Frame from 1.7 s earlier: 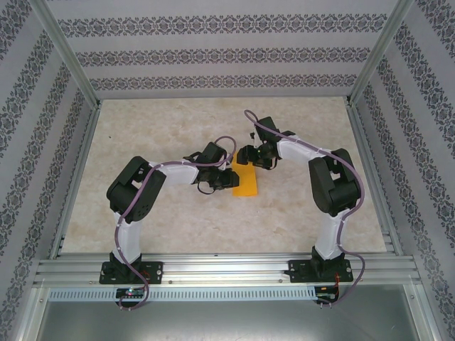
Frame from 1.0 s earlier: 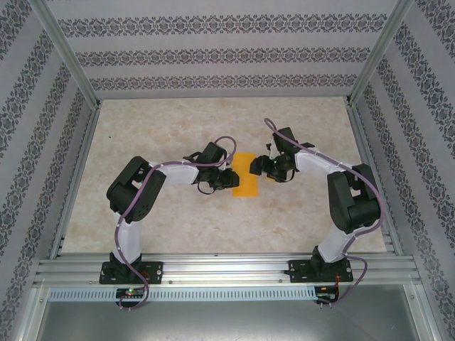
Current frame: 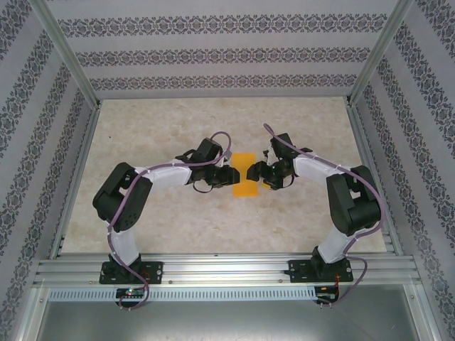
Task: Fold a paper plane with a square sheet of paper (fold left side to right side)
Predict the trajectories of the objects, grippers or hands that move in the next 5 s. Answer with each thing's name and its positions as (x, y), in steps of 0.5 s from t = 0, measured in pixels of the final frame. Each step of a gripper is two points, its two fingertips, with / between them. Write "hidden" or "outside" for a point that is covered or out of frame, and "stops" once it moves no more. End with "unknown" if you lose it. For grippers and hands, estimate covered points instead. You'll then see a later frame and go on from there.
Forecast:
robot's left gripper: (234, 183)/(239, 181) (233, 190)/(237, 188) (233, 192)/(236, 191) (233, 192)/(236, 191) (233, 192)/(236, 191) (233, 192)/(236, 191) (231, 189)/(237, 188) (241, 186)/(252, 191) (243, 184)/(259, 193) (245, 186)/(256, 193) (246, 189)/(247, 189)
robot's right gripper: (247, 180)/(260, 185) (245, 186)/(257, 191) (244, 185)/(257, 191) (240, 183)/(252, 189) (239, 180)/(251, 185) (237, 167)/(248, 173) (246, 170)/(253, 175) (244, 161)/(250, 166) stops

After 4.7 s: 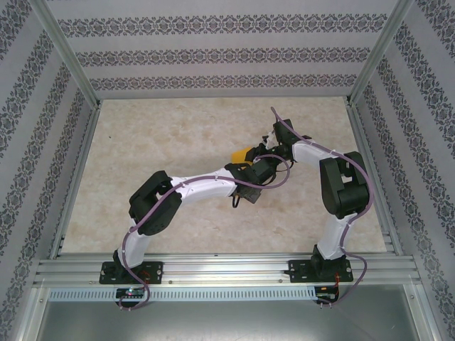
robot's left gripper: (245, 187)/(251, 191) (247, 188)/(248, 189) (244, 186)/(245, 186) (235, 183)/(237, 184) (236, 178)/(238, 179) (234, 179)/(236, 180) stops
robot's right gripper: (244, 162)/(250, 168) (244, 163)/(251, 169) (260, 158)/(268, 165) (254, 181)/(257, 183) (255, 190)/(258, 191) (255, 189)/(258, 190) (252, 192)/(255, 193) stops

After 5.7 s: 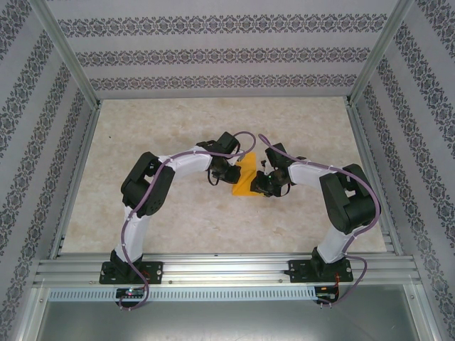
robot's left gripper: (233, 179)/(235, 180) (233, 179)/(235, 180) (233, 179)/(235, 180) (233, 179)/(235, 180) (233, 179)/(235, 180) (230, 179)/(234, 180) (231, 178)/(236, 179) (239, 188)/(244, 188) (238, 189)/(243, 189) (238, 190)/(243, 190) (235, 193)/(239, 193)
robot's right gripper: (251, 192)/(255, 193) (251, 191)/(254, 193) (245, 175)/(248, 177) (241, 174)/(244, 176) (243, 177)/(246, 179) stops

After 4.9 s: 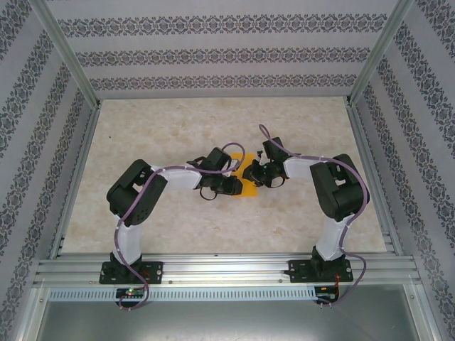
robot's left gripper: (236, 192)/(240, 192) (229, 199)/(233, 200) (235, 186)/(239, 186) (234, 193)/(238, 193) (234, 194)/(238, 194) (234, 193)/(238, 193) (234, 194)/(237, 194) (234, 194)/(237, 194) (231, 196)/(235, 196) (218, 197)/(226, 197) (235, 175)/(244, 174)
robot's right gripper: (243, 179)/(246, 181) (243, 179)/(246, 181) (243, 179)/(246, 181) (243, 178)/(246, 180) (241, 182)/(242, 183) (238, 186)/(239, 187) (241, 183)/(242, 184) (249, 175)/(251, 176) (252, 174)/(254, 175) (256, 163)/(263, 166) (267, 155)/(285, 162)

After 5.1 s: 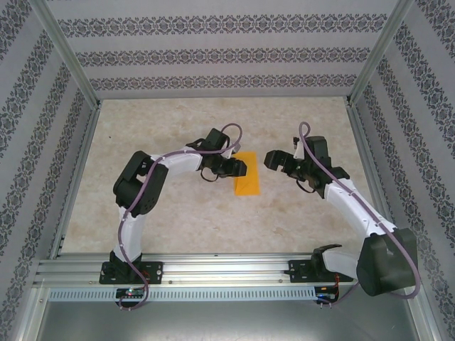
orange paper sheet: (246, 173) (245, 173) (245, 173) (245, 165) (245, 147) (239, 130) (232, 120) (231, 125) (224, 145) (218, 166) (214, 178)
robot's left gripper: (237, 175)/(245, 174) (236, 176)/(237, 176) (234, 174)/(236, 173) (233, 174)/(235, 174) (210, 169)/(225, 165) (217, 148)/(226, 140) (225, 141)/(228, 136) (226, 139)/(227, 139) (218, 155)/(219, 155) (201, 178)/(203, 178) (219, 187)/(231, 193)
robot's right gripper: (266, 159)/(285, 167) (254, 165)/(266, 172) (243, 169)/(252, 175) (242, 169)/(245, 171) (244, 163)/(244, 163) (246, 125)/(246, 125) (237, 119)/(237, 119) (238, 119)/(239, 121) (267, 131)/(282, 137) (292, 149)/(314, 160) (294, 152)/(314, 164)

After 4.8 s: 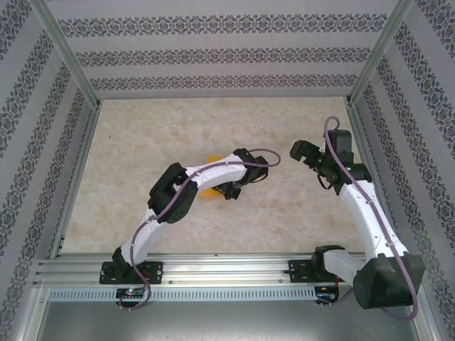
robot's left gripper: (212, 188)/(219, 192) (210, 173)/(227, 175) (188, 181)/(204, 172) (193, 180)/(208, 171) (199, 183)/(209, 176) (202, 177)/(211, 171) (203, 179)/(212, 175) (200, 182)/(211, 178) (201, 184)/(211, 179) (205, 183)/(212, 180) (205, 182)/(212, 179)
robot's right gripper: (296, 149)/(317, 161) (263, 161)/(277, 171) (217, 153)/(229, 159) (216, 159)/(227, 165) stops

